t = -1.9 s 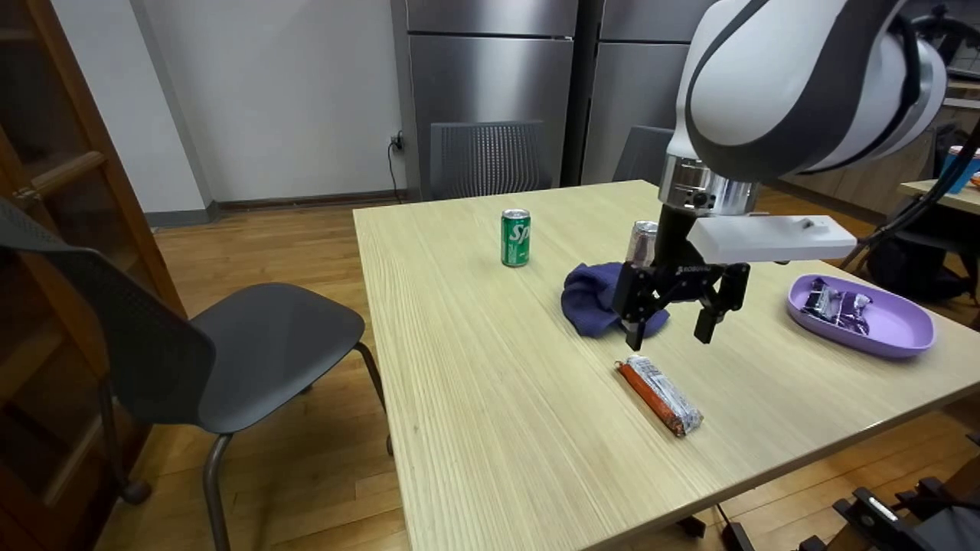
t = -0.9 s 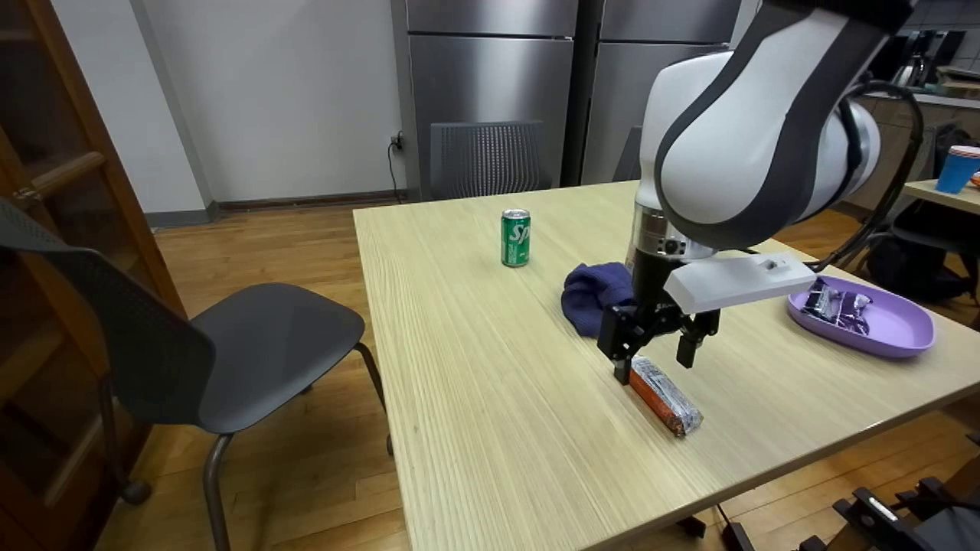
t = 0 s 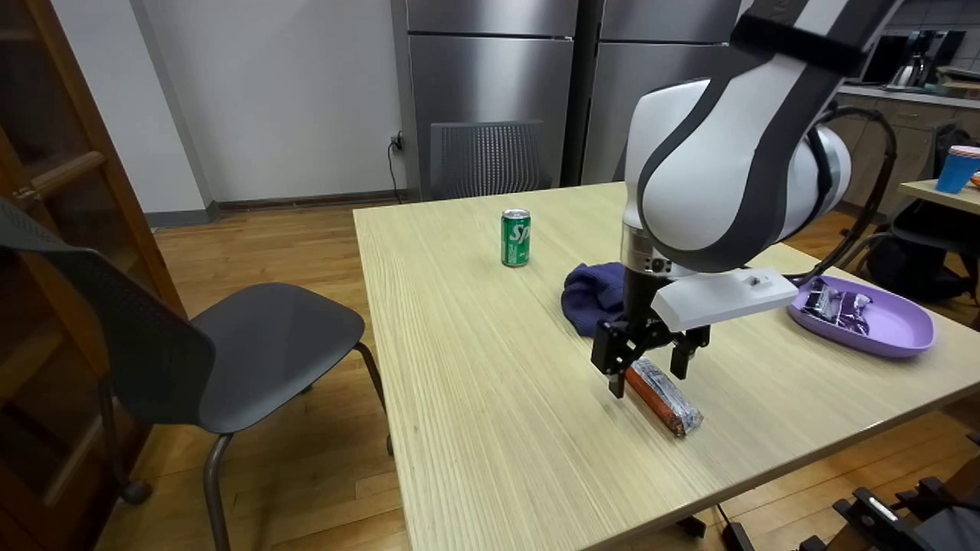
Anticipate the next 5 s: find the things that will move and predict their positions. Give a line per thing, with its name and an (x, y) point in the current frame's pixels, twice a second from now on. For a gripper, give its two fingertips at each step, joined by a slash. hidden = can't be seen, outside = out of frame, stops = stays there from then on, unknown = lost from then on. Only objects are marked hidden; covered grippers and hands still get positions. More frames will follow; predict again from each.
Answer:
orange and silver snack bar: (658, 395) (658, 395) (658, 392) (669, 371) (702, 338) (745, 313) (786, 303) (827, 296) (862, 292) (889, 295) (895, 305)
gripper: (673, 373)/(619, 393) (664, 380)/(624, 395) (654, 381)/(630, 390) (665, 360)/(640, 367) (701, 330)/(675, 333) (746, 308)/(719, 308) (790, 299)/(761, 297) (834, 292)/(804, 287) (871, 285)/(840, 279) (899, 292)/(867, 286) (905, 305)/(873, 299)

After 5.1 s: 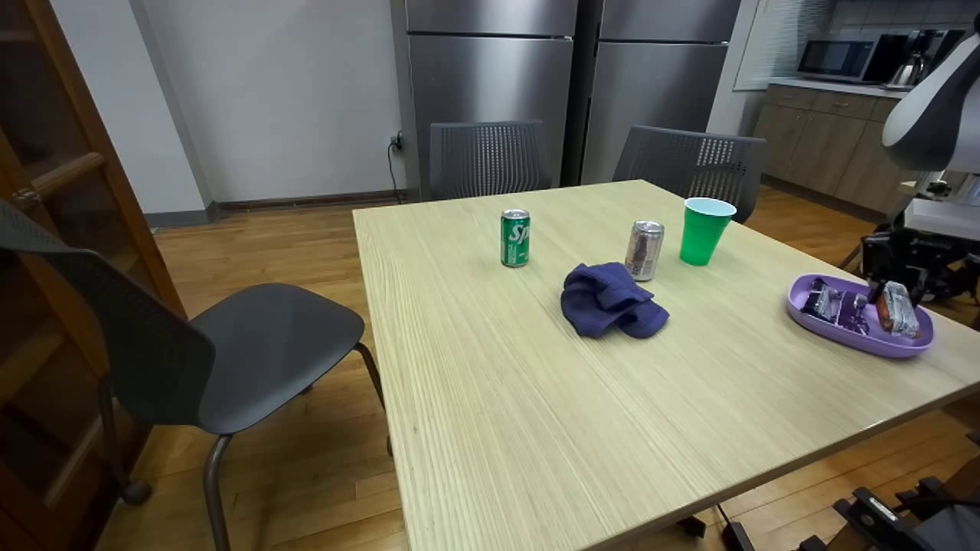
gripper: (906, 309)/(874, 302) (904, 317)/(873, 311) (922, 316)/(865, 305) (929, 310)/(859, 296) (903, 298)/(836, 285) (865, 288)/(803, 274) (822, 283)/(766, 269) (784, 283)/(732, 269) (752, 282)/(704, 266) (729, 280)/(685, 262) (726, 281)/(683, 262)

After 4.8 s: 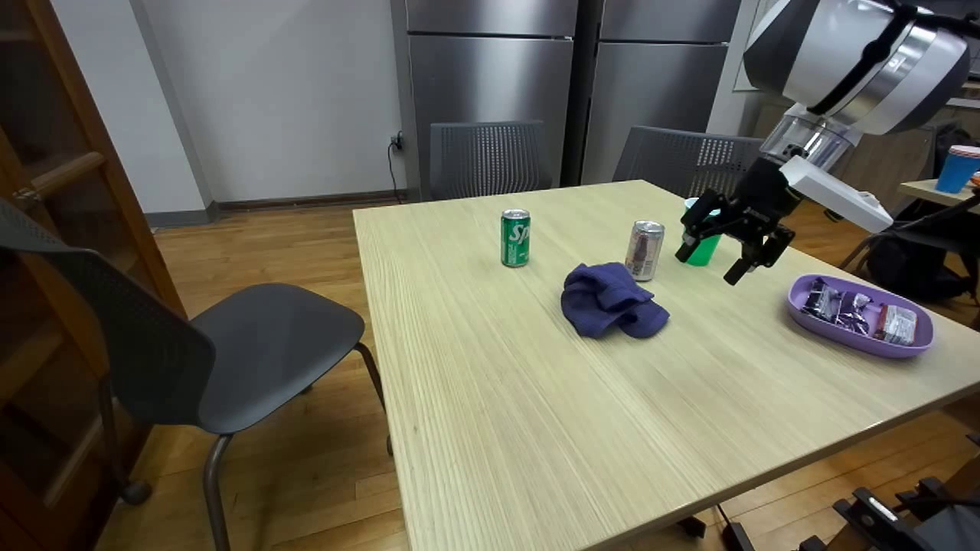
gripper: (726, 281)/(683, 262) (727, 281)/(684, 263) (713, 285)/(671, 268) (686, 284)/(647, 267) (659, 281)/(624, 262) (644, 284)/(611, 263) (633, 288)/(603, 265) (627, 288)/(598, 264) (624, 288)/(596, 262) (623, 288)/(596, 263) (616, 287)/(602, 275)

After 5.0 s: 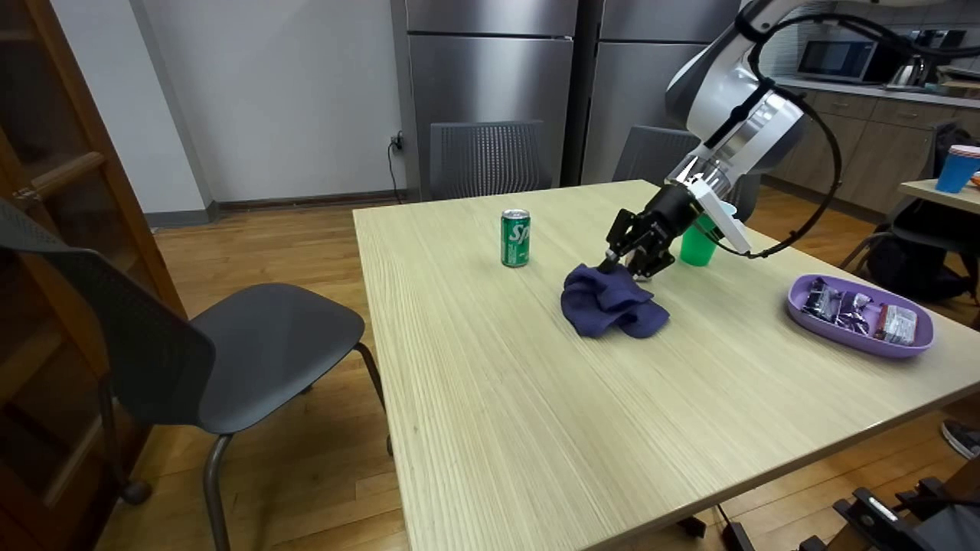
dark blue towel: (611, 300) (613, 300) (615, 298) (619, 292) (630, 286) (646, 282) (663, 277) (680, 275) (700, 275) (719, 276) (735, 277)
gripper: (616, 287)/(602, 275) (611, 283)/(610, 282) (615, 278)/(613, 277) (621, 260)/(620, 259) (640, 252)/(639, 251) (668, 248)/(667, 247) (689, 243)/(688, 242) (710, 240)/(709, 239) (737, 242)/(736, 241) (766, 247)/(765, 246) (789, 248)/(788, 247)

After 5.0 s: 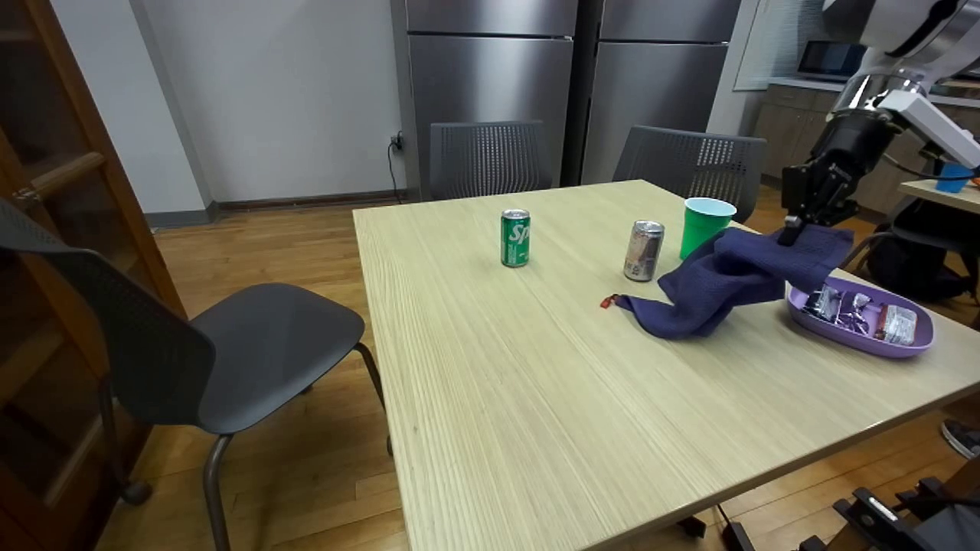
dark blue towel: (735, 277) (759, 281) (787, 283) (811, 285) (836, 286) (846, 291) (850, 293) (854, 296) (857, 298) (856, 305) (855, 312)
gripper: (789, 248)/(788, 247) (815, 249)/(813, 249) (848, 253)/(846, 252) (880, 255)/(878, 254) (909, 257)/(906, 256) (926, 258)/(923, 257) (944, 257)/(941, 256) (950, 253)/(947, 252) (947, 257)/(944, 256) (950, 263)/(933, 257) (965, 266)/(908, 243)

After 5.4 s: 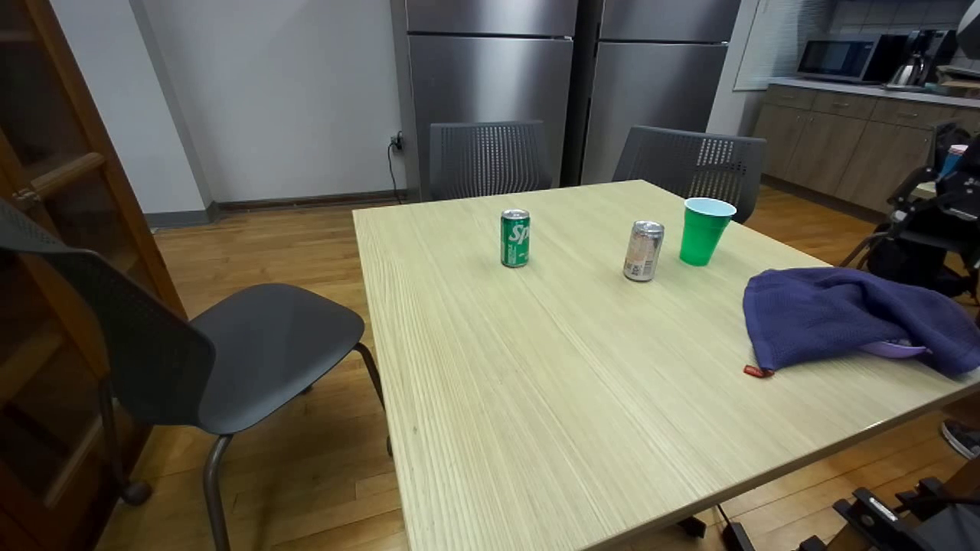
gripper: (968, 269)/(897, 242) (974, 298)/(900, 270) outside/(914, 290) outside/(914, 290) (969, 301)/(899, 275) (959, 295)/(896, 270) (950, 298)/(893, 272) (937, 289)/(884, 263) (911, 283)/(862, 257) (887, 288)/(843, 264) (875, 292)/(833, 268)

